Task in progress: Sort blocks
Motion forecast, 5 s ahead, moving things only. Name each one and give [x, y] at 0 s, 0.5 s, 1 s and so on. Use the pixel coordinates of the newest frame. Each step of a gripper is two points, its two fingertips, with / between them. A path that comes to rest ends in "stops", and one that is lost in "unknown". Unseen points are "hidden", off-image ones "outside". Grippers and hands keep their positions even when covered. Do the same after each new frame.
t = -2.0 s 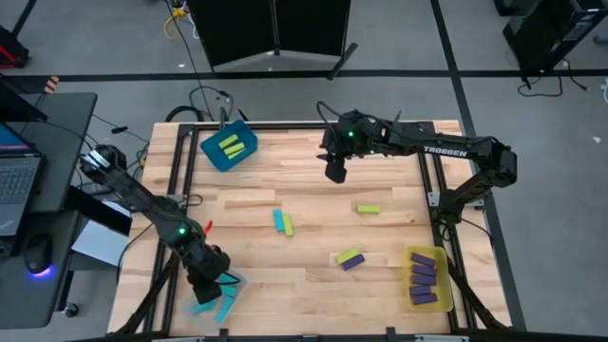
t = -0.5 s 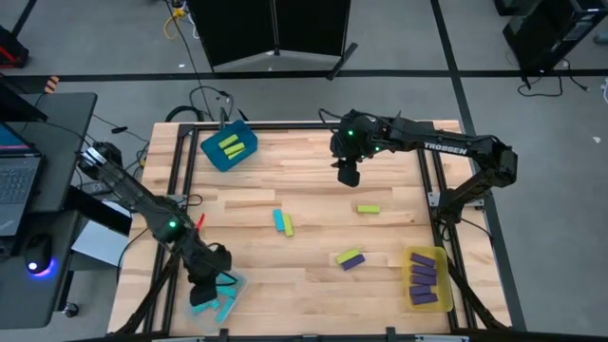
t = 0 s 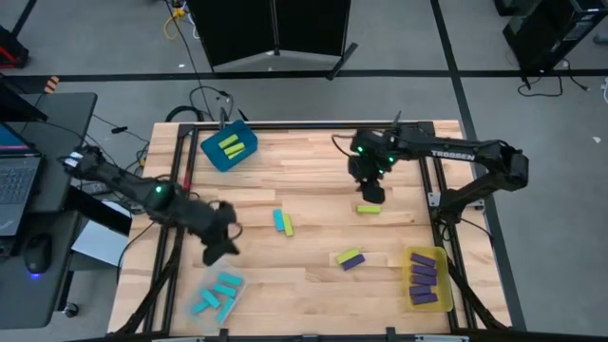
lime green block: [369, 209] [369, 209] [369, 209] [369, 209] [367, 209] hidden [312, 162] [309, 136] stops
robot's left gripper: [238, 254]/[238, 254] [257, 219]/[257, 219] [276, 189]/[276, 190] [286, 171]/[286, 171] [286, 170]/[285, 171] [284, 159]/[284, 160] [283, 149]/[283, 149] [290, 147]/[290, 152] [301, 141]/[298, 144] [315, 139]/[310, 144] [315, 139]/[311, 144]
robot's right gripper: [356, 192]/[355, 183] [374, 211]/[374, 200] [363, 209]/[363, 197] [365, 216]/[365, 203] [368, 217]/[368, 206] [360, 214]/[360, 208] [310, 167]/[311, 162] [307, 137]/[308, 133] stops

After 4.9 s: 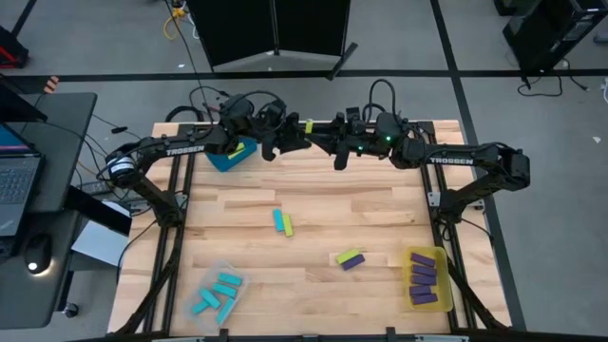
lime green block: [308, 134] [308, 132] [302, 119] [252, 131] [246, 136] [240, 141] [236, 144] hidden hidden hidden [232, 145]
robot's left gripper: [315, 139]/[311, 144] [314, 138]/[311, 143] [307, 124]/[305, 130] [252, 134]/[254, 139] [237, 142]/[239, 146] [235, 147]/[237, 151] [230, 146]/[235, 153] [238, 143]/[242, 149] [256, 169]/[255, 175] [272, 202]/[272, 202] [280, 208]/[280, 208]
robot's right gripper: [306, 135]/[307, 130] [307, 132]/[308, 126] [311, 111]/[313, 103] [320, 116]/[321, 116] [318, 121]/[318, 120] [316, 126]/[316, 126] [315, 128]/[315, 127] [315, 129]/[315, 129] [315, 131]/[315, 130] [315, 141]/[315, 141] [315, 144]/[315, 144]

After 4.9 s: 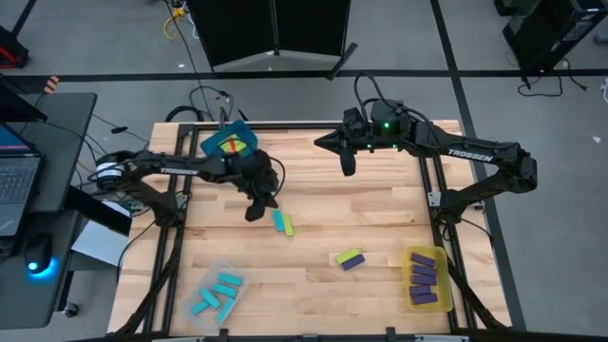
lime green block: [287, 224] [287, 224] [287, 224] [287, 224] [287, 224] [288, 226] hidden hidden [269, 146] [239, 146] [223, 146]
robot's left gripper: [277, 207]/[277, 207] [279, 212]/[279, 212] [270, 218]/[270, 218] [268, 211]/[268, 212] [286, 213]/[285, 215] [289, 223]/[282, 232] [291, 220]/[283, 228] [287, 215]/[284, 220] [274, 165]/[275, 170] [237, 136]/[240, 140] [223, 137]/[227, 140]
robot's right gripper: [315, 144]/[315, 143] [316, 147]/[316, 146] [317, 149]/[317, 149] [318, 152]/[318, 150] [343, 144]/[343, 142] [353, 152]/[353, 149] [353, 153]/[353, 151] [353, 152]/[354, 150] [352, 148]/[353, 146] [347, 147]/[348, 145] [332, 142]/[332, 141]

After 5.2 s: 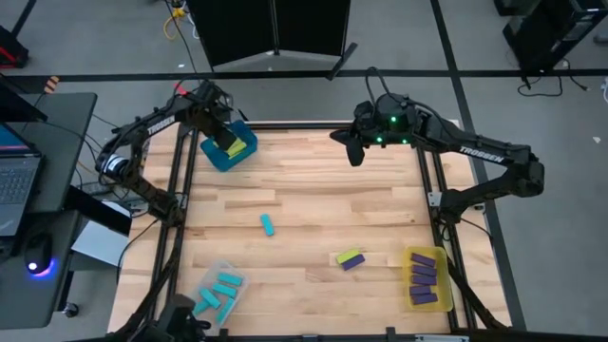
robot's left gripper: [223, 136]/[227, 139] [226, 145]/[229, 148] [230, 140]/[236, 146] [245, 124]/[246, 125] [259, 128]/[259, 129] [260, 133]/[260, 134] stops
robot's right gripper: [330, 138]/[331, 137] [330, 133]/[331, 131] [330, 131]/[331, 130] [328, 158]/[328, 157] [336, 196]/[336, 195] [356, 265]/[356, 262] [356, 272]/[354, 261] [355, 270]/[352, 260] [358, 272]/[356, 262] stops

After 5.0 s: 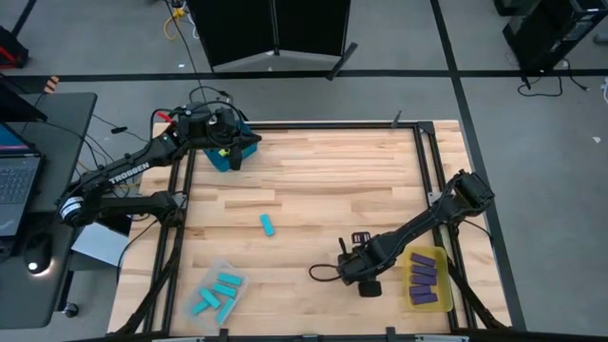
robot's left gripper: [261, 138]/[262, 139] [261, 138]/[262, 139] [262, 139]/[262, 140] [262, 139]/[262, 139] [262, 140]/[262, 140] [261, 143]/[261, 143] [259, 164]/[259, 165] [257, 184]/[257, 184] [260, 212]/[257, 215] [274, 217]/[267, 226] [271, 219]/[261, 226]
robot's right gripper: [361, 274]/[359, 264] [363, 274]/[361, 266] [378, 281]/[378, 273] [430, 275]/[430, 267] [432, 284]/[432, 275] [444, 282]/[442, 268] [411, 252]/[410, 243] [387, 213]/[387, 212] [392, 208]/[392, 207] stops

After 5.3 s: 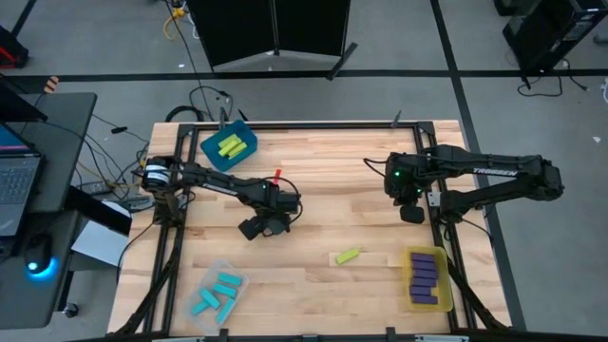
turquoise block: hidden hidden [272, 227] [272, 227] [273, 227] [273, 226] hidden hidden [220, 270] hidden hidden
robot's left gripper: [274, 219]/[265, 226] [271, 222]/[271, 222] [262, 216]/[262, 216] [263, 221]/[262, 222] [279, 219]/[273, 230] [275, 219]/[269, 230] [268, 223]/[265, 228] [253, 225]/[250, 232] [216, 273]/[212, 280] [221, 289]/[219, 295] [224, 297]/[222, 303]
robot's right gripper: [396, 207]/[395, 206] [392, 204]/[392, 204] [378, 201]/[378, 200] [375, 212]/[376, 211] [376, 213]/[376, 212] [376, 213]/[376, 212] [375, 211]/[375, 210] [366, 201]/[366, 200] [360, 197]/[360, 196] stops

